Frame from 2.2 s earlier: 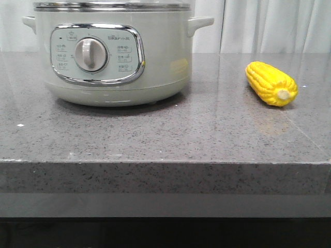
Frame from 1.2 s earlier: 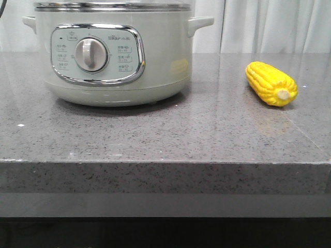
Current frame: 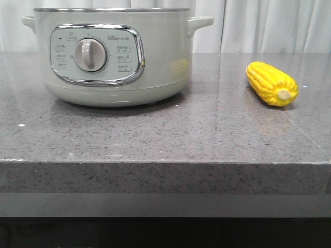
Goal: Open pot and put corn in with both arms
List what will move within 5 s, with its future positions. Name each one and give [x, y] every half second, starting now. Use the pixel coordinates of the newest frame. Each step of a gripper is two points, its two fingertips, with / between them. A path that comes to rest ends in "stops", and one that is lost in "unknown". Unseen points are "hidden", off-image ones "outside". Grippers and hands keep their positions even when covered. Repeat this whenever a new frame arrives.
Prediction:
yellow corn cob: [271, 84] [271, 84] [271, 84] [271, 84] [271, 84] [273, 81] [273, 16] hidden hidden hidden hidden
right gripper: outside outside outside outside [255, 73]/[295, 73] [257, 86]/[288, 79] outside outside outside outside [114, 26]/[139, 24]

